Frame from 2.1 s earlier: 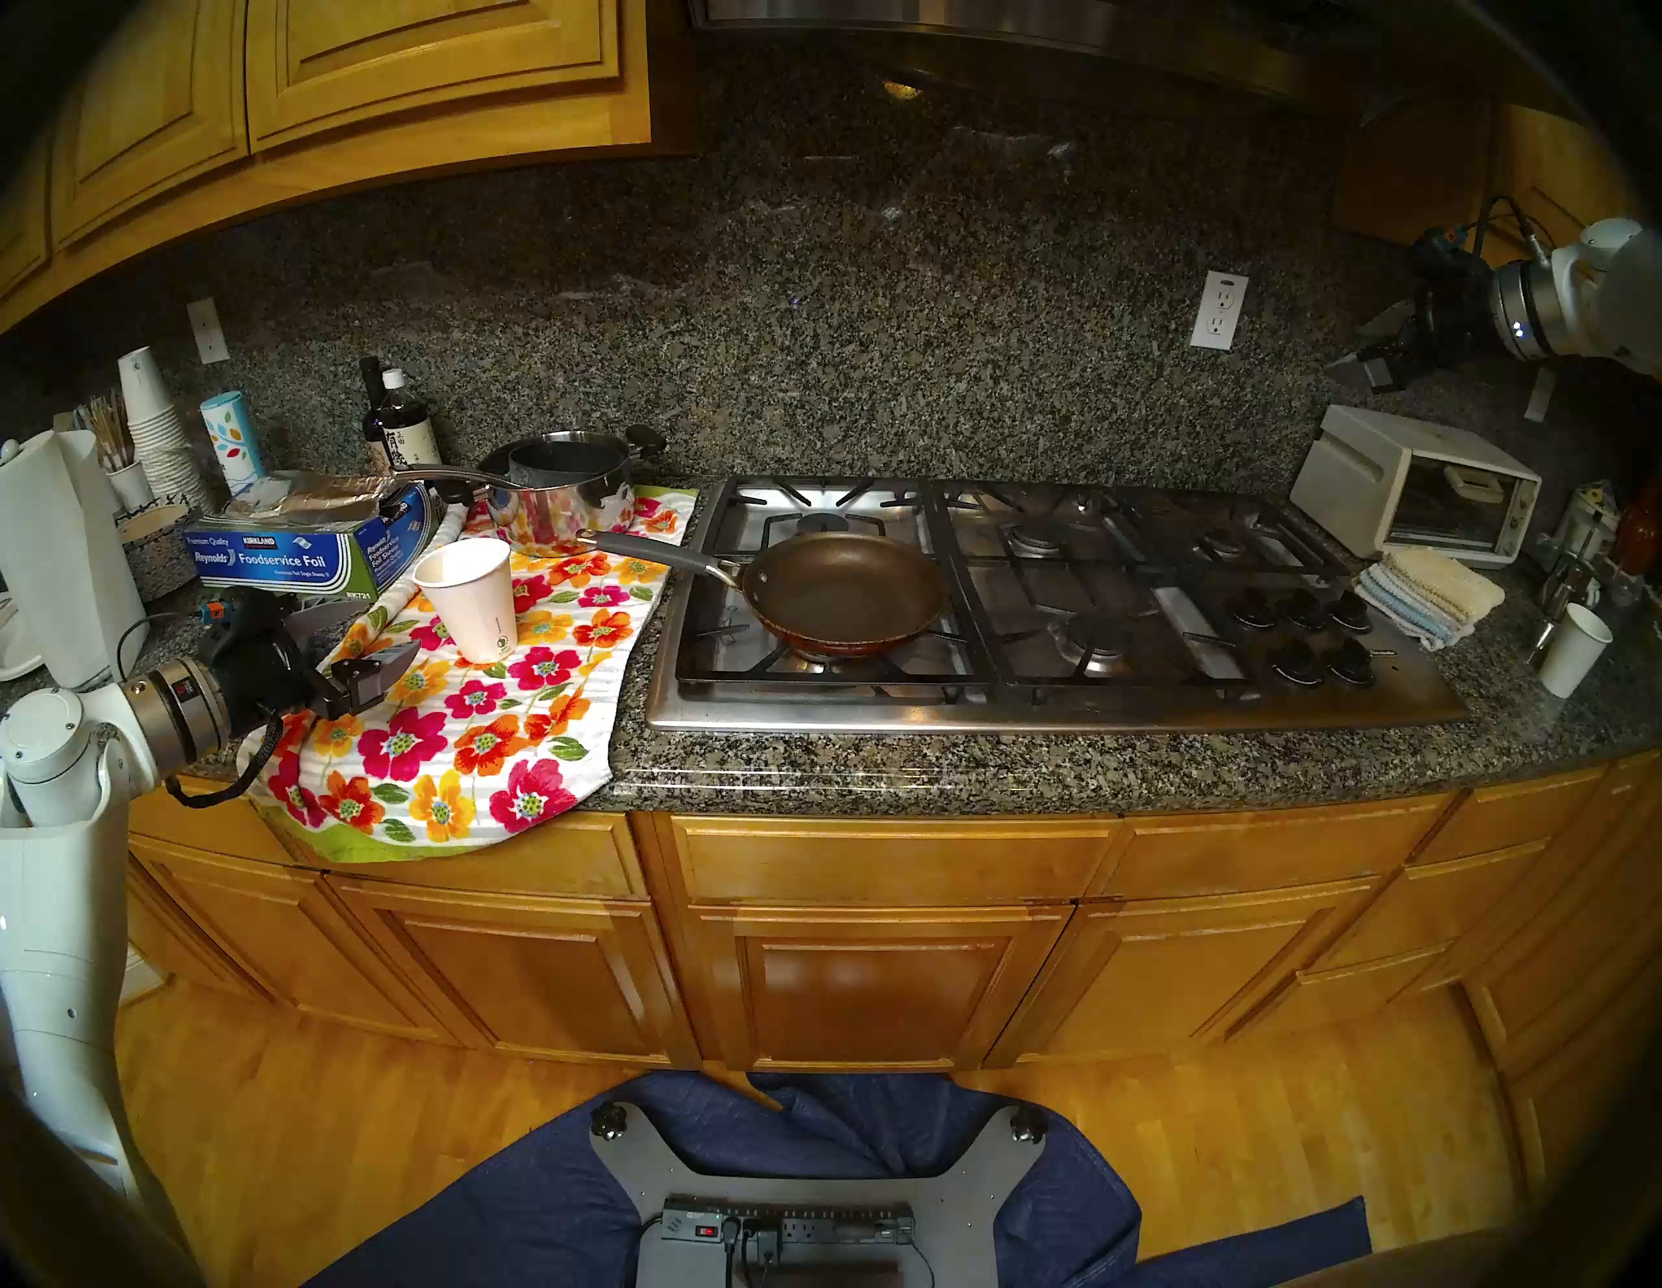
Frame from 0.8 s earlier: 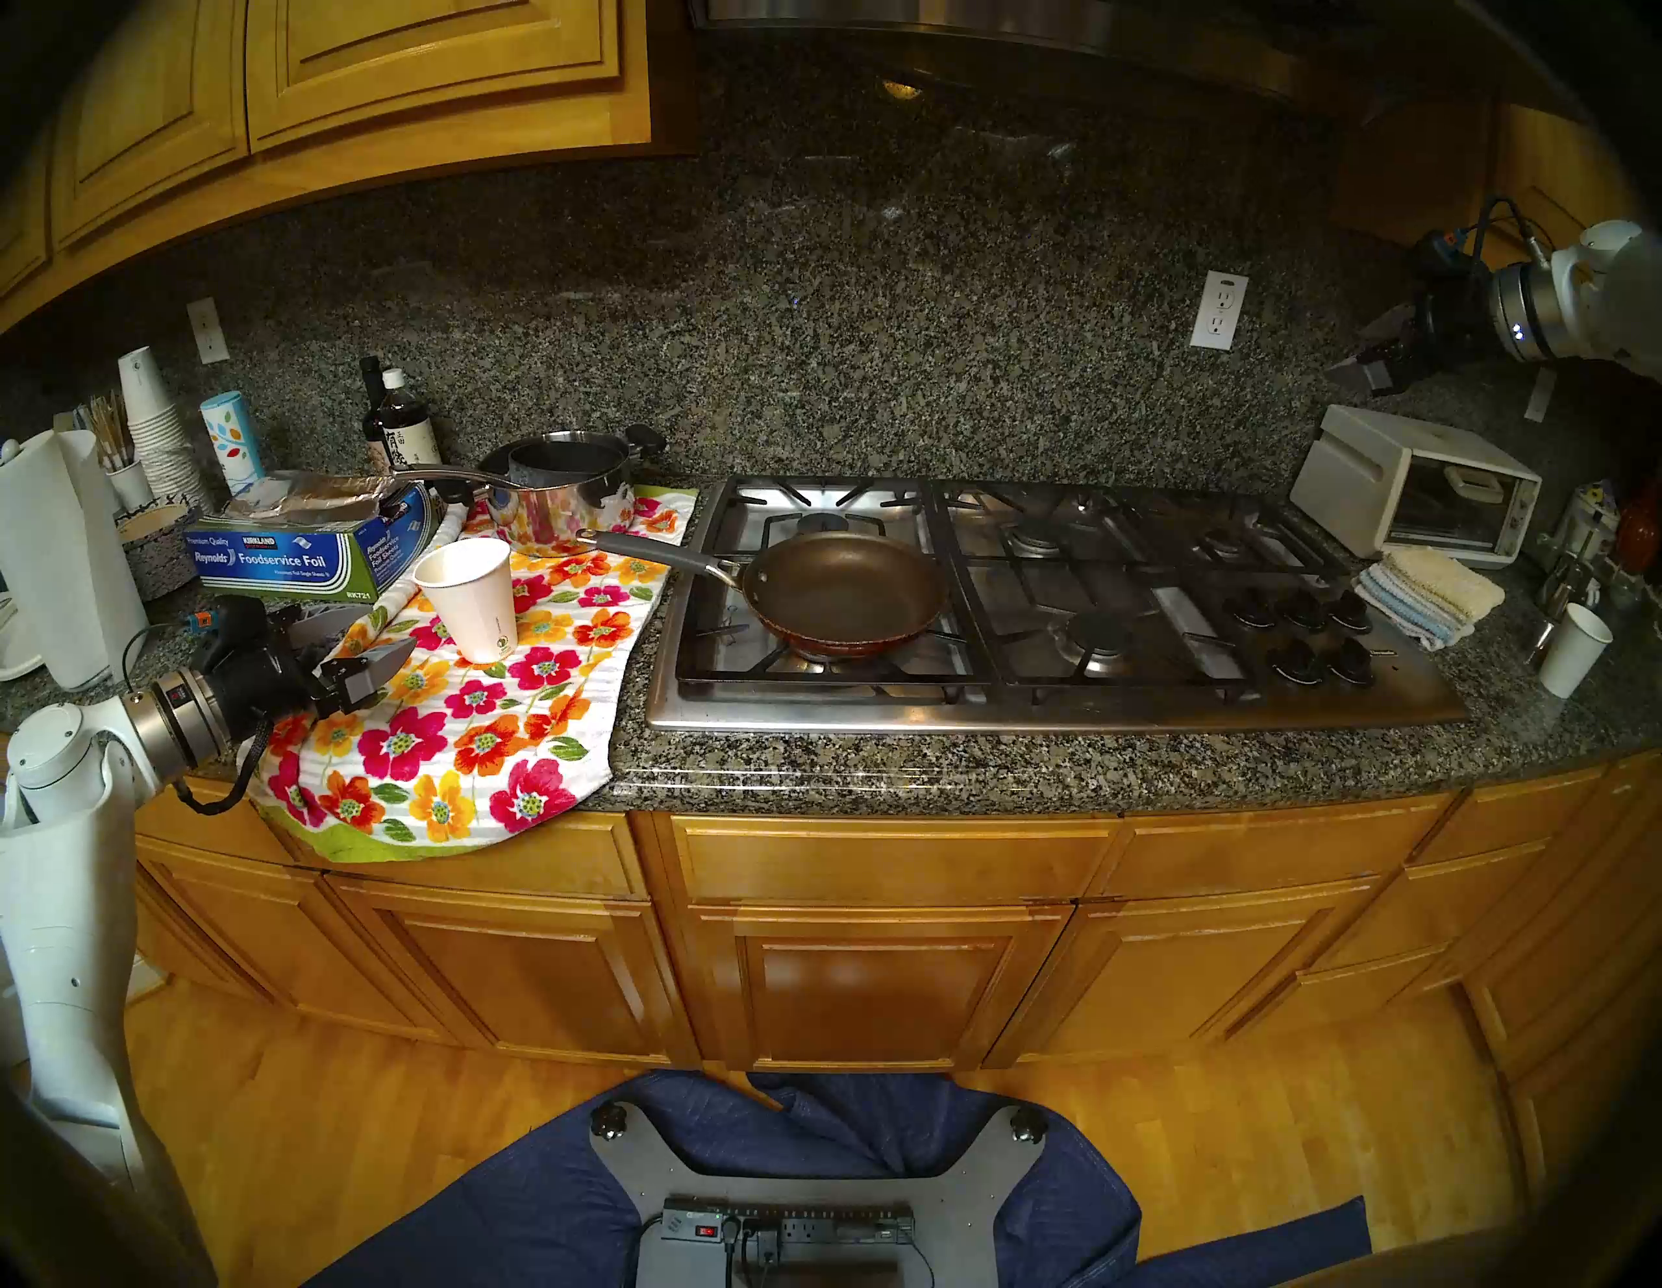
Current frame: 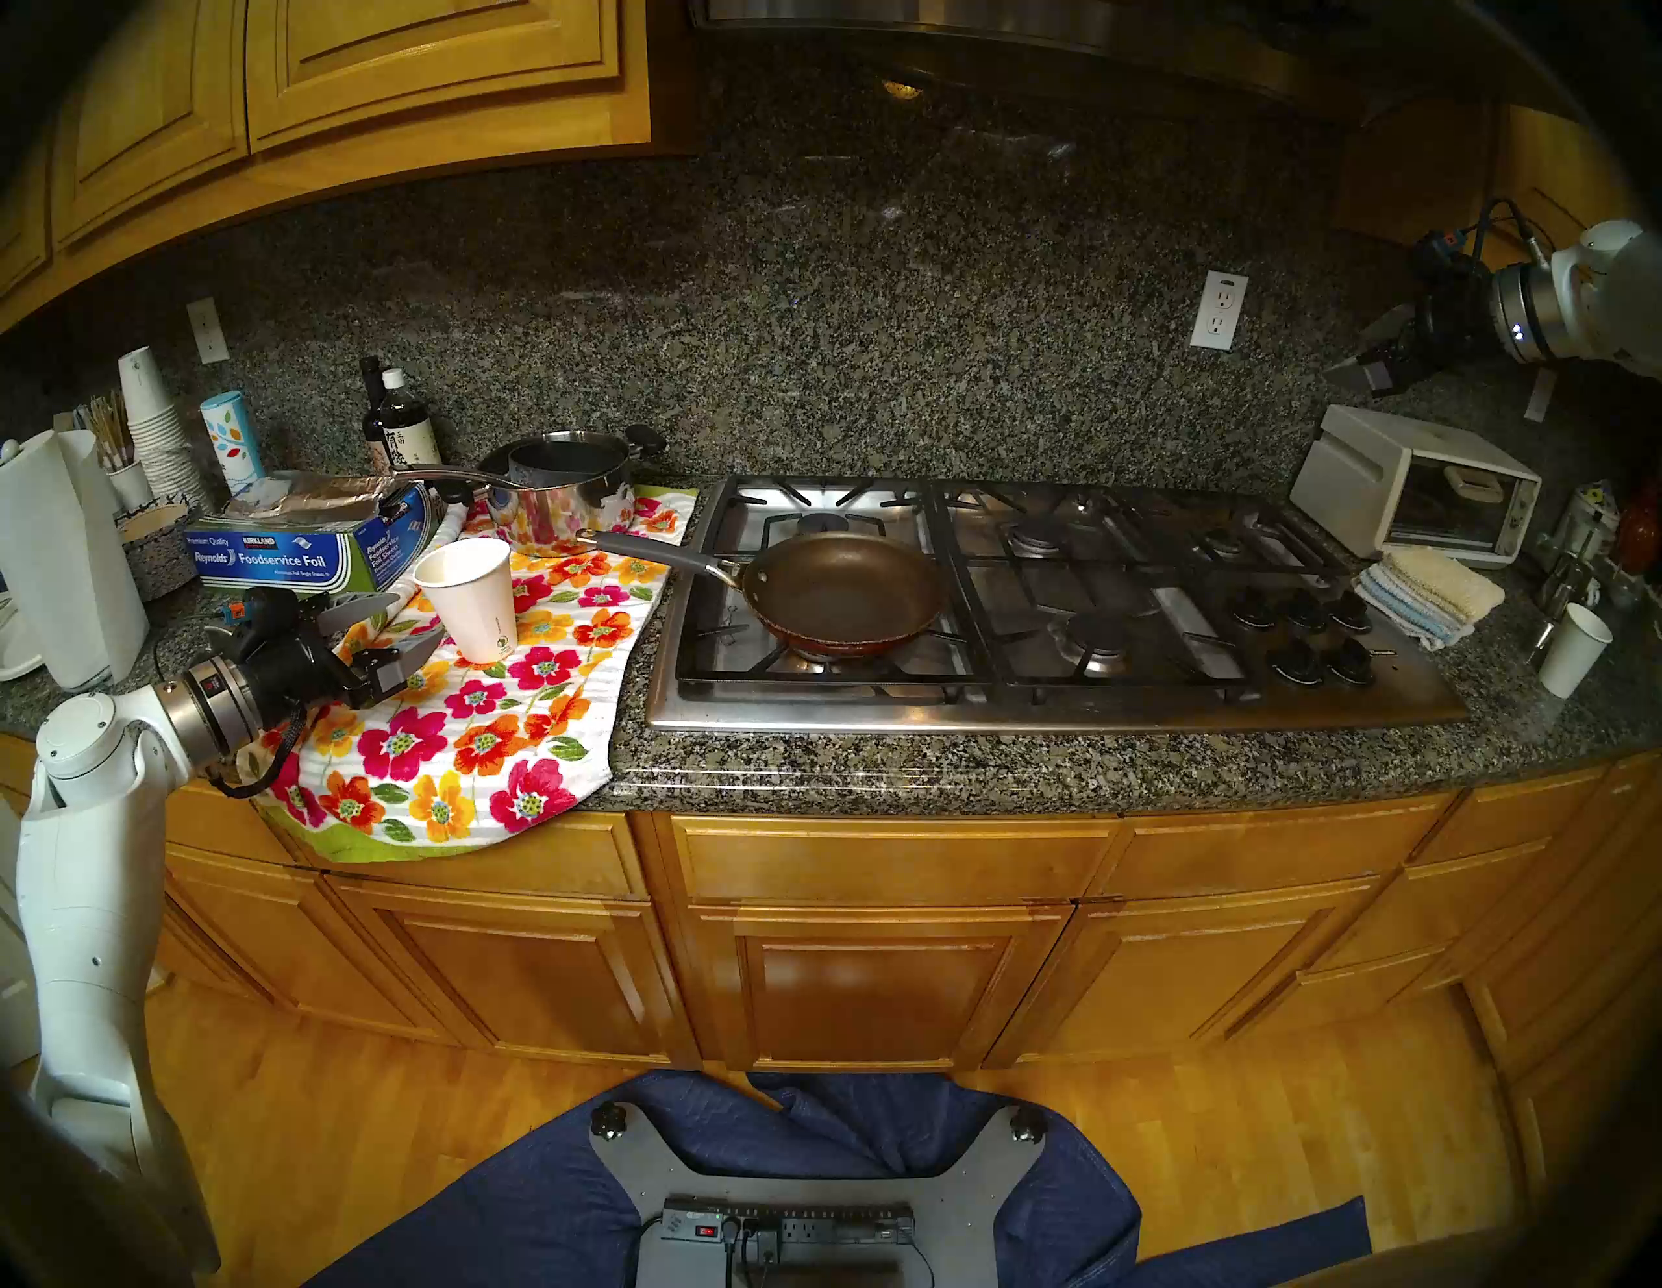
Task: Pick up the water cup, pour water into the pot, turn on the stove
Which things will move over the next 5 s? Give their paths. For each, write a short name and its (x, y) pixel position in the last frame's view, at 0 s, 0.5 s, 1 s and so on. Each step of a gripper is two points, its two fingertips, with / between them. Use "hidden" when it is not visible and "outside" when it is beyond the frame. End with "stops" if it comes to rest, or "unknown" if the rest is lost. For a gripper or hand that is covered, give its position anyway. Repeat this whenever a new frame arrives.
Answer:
white paper cup: (470, 597) (470, 597) (470, 597) (470, 597) (470, 597) (470, 597) (470, 597) (471, 597) (473, 596) (478, 589) (491, 570)
left gripper: (447, 628)/(400, 595) (458, 631)/(411, 595) (470, 628)/(420, 594) (482, 624)/(428, 592) (488, 615)/(434, 584) (496, 609)/(443, 578) (509, 612)/(455, 578) (515, 613)/(464, 580) (512, 609)/(467, 583) (512, 601)/(472, 580) (526, 585)/(484, 565)

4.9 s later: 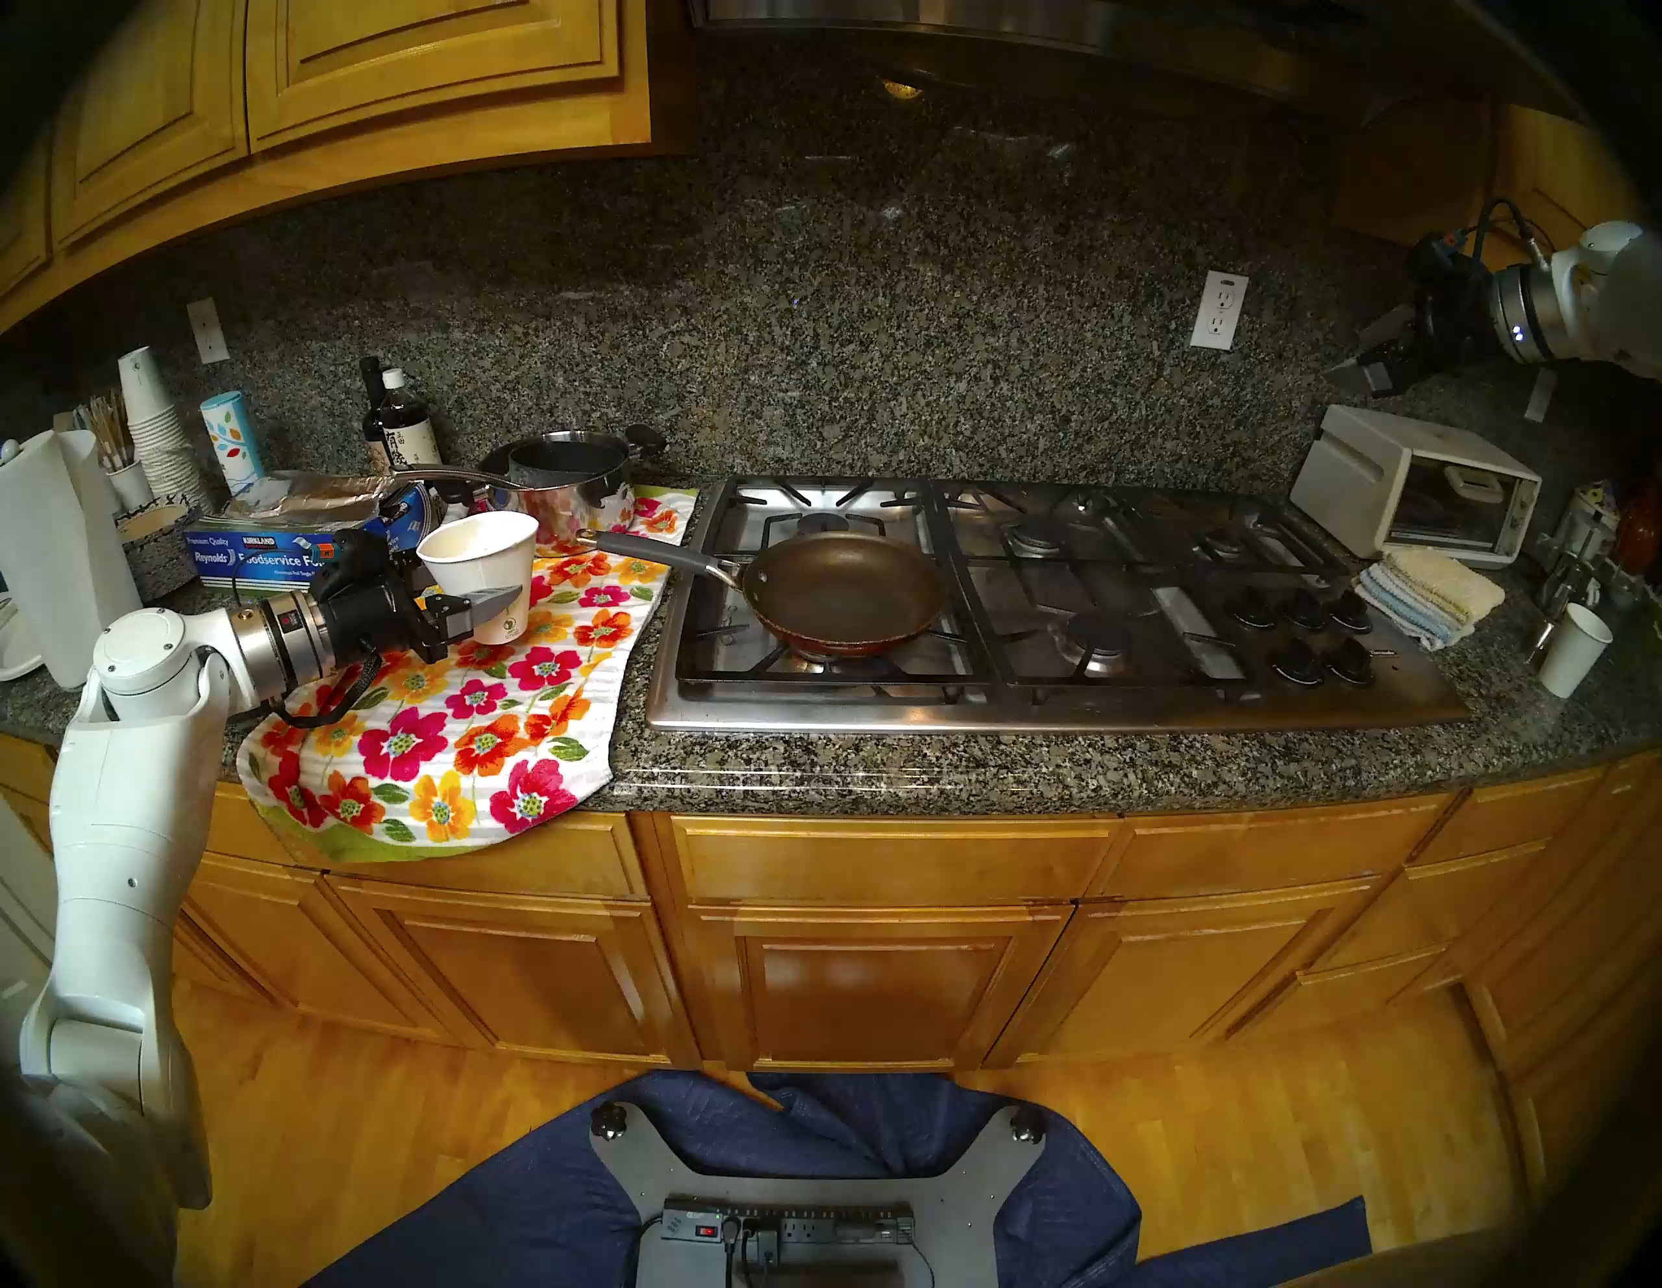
white paper cup: (486, 574) (506, 558) (540, 550) (582, 548) (639, 550) (659, 550) (680, 550) (698, 549) (705, 544) (727, 532) (742, 533)
left gripper: (519, 590)/(478, 569) (545, 574)/(501, 553) (582, 569)/(537, 548) (621, 569)/(582, 548) (678, 574)/(641, 550) (694, 579)/(663, 553) (711, 583)/(684, 556) (726, 586)/(703, 558) (731, 582)/(710, 554) (748, 571)/(732, 545) (759, 575)/(744, 548)

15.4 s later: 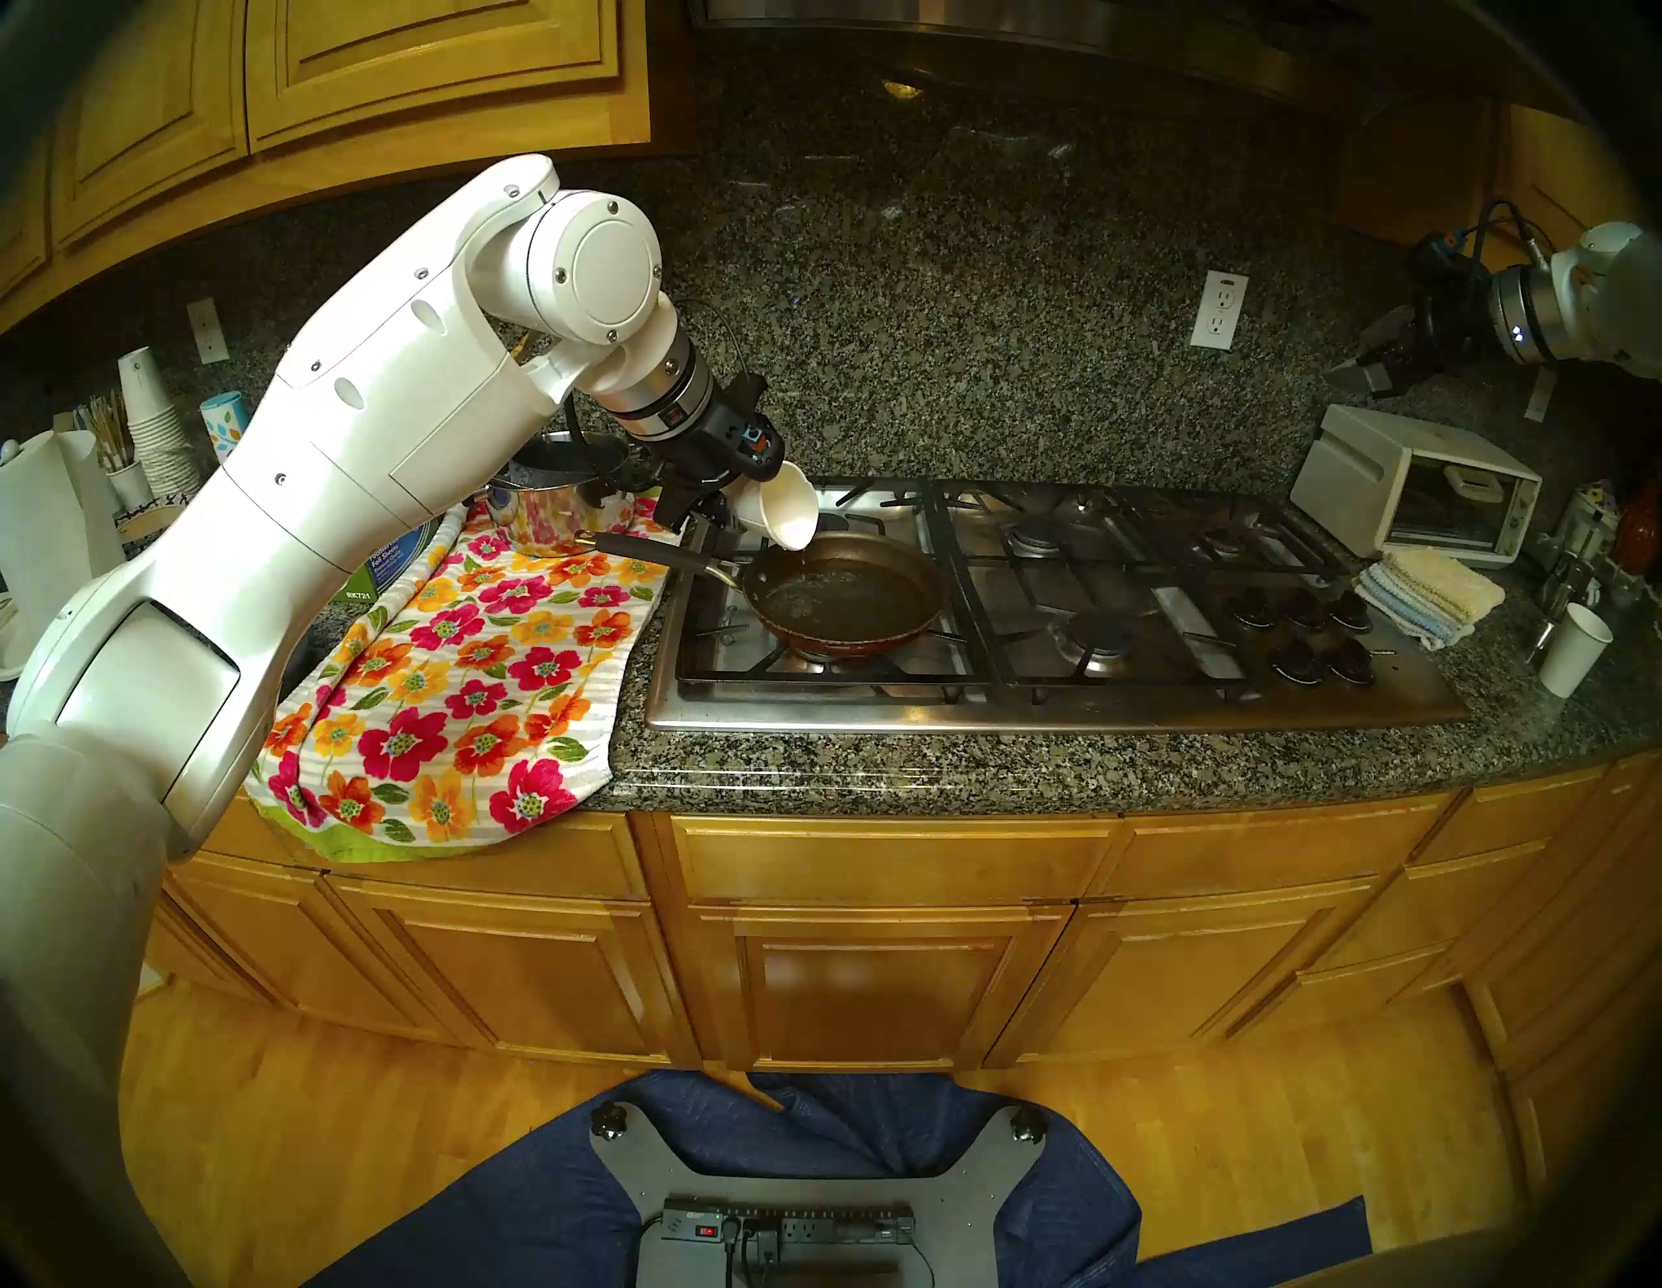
white paper cup: (769, 504) (770, 484) (771, 464) (745, 417) (707, 376) (657, 356) (596, 353) (535, 371) (494, 410) (464, 457) (434, 505)
left gripper: (745, 540)/(766, 519) (748, 521)/(768, 499) (750, 502)/(771, 479) (734, 461)/(746, 434) (709, 426)/(709, 393) (673, 408)/(660, 371) (623, 400)/(597, 365) (571, 411)/(532, 380) (533, 444)/(488, 416) (504, 486)/(457, 461) (476, 529)/(427, 505)

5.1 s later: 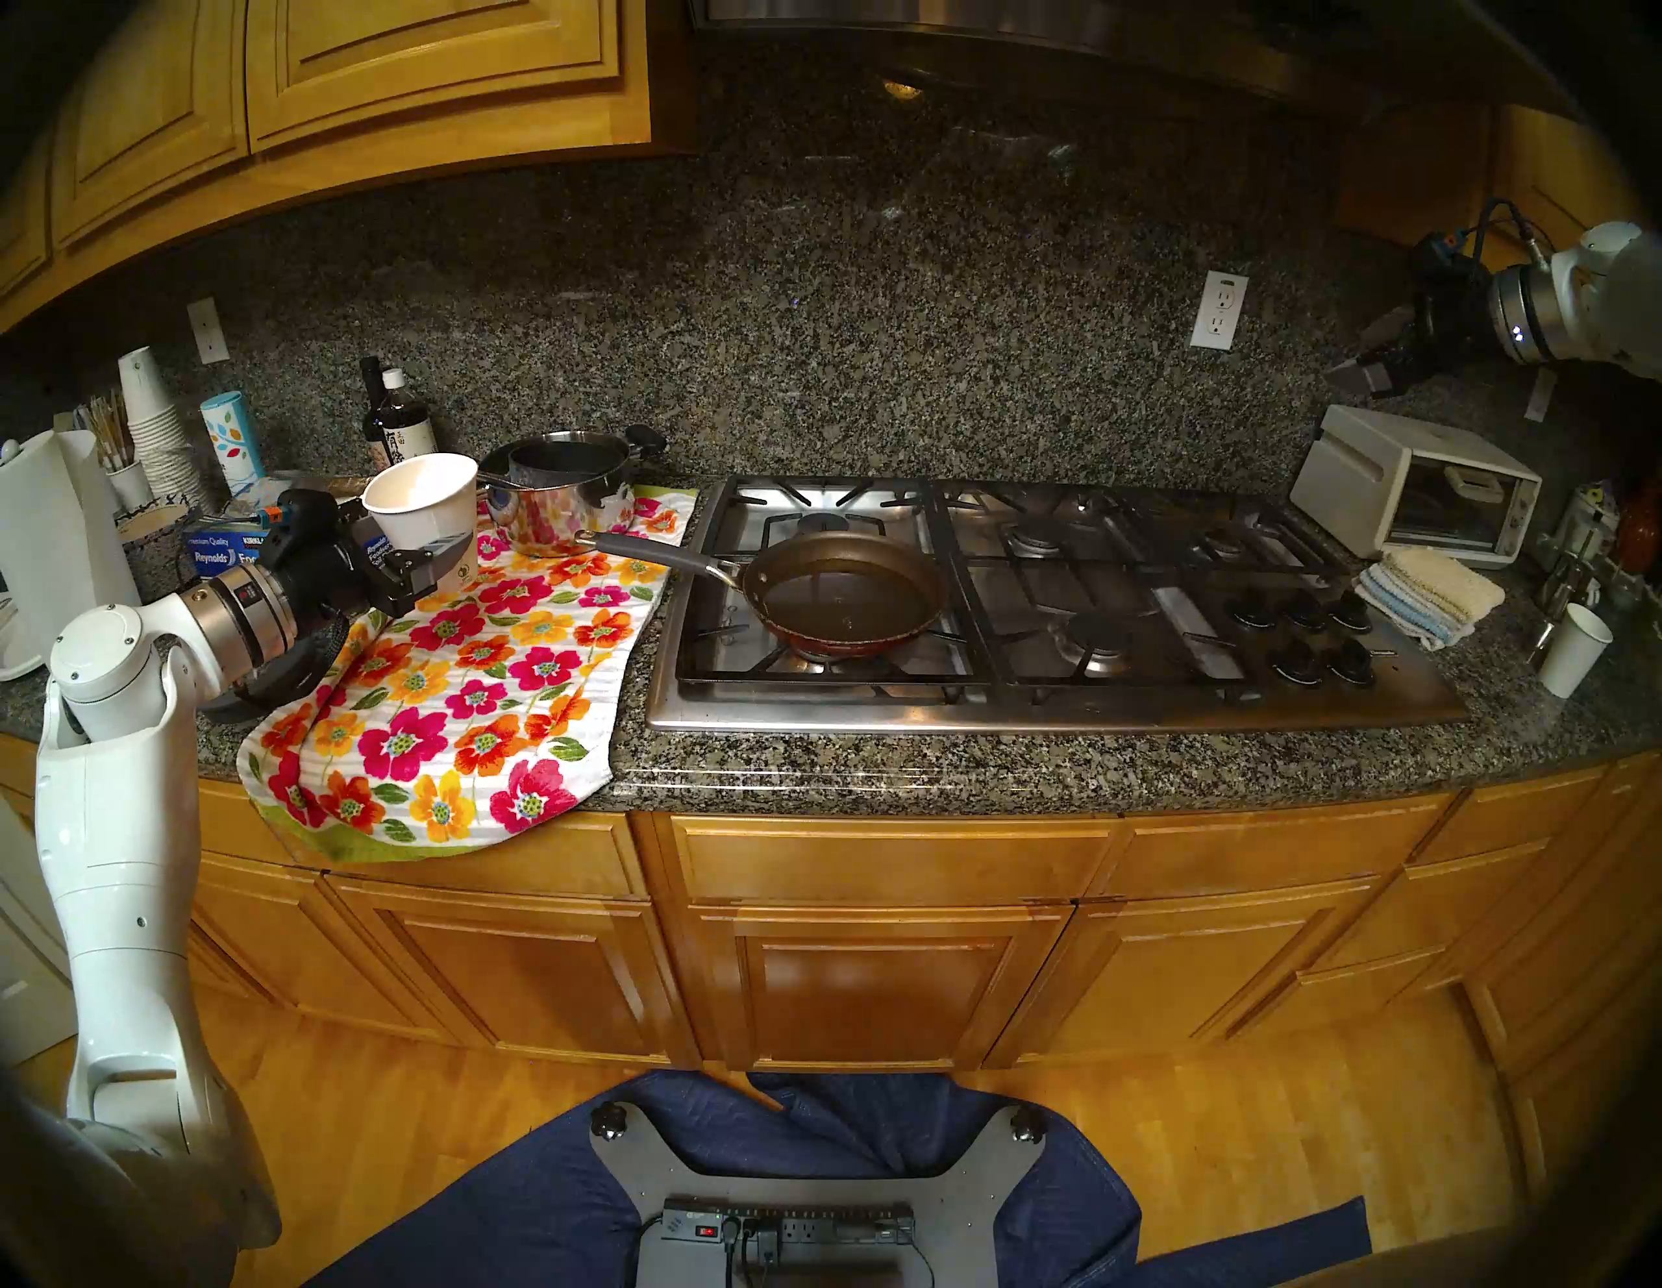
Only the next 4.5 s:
white paper cup: (428, 514) (418, 550) (426, 577) (439, 586) (446, 596) stops
left gripper: (470, 537)/(421, 514) (462, 566)/(410, 545) (470, 590)/(418, 569) (477, 601)/(429, 578) (484, 611)/(434, 586) (488, 620)/(432, 591) (493, 627)/(429, 594) (473, 632)/(413, 598) (457, 635)/(403, 603) (454, 641)/(403, 608)

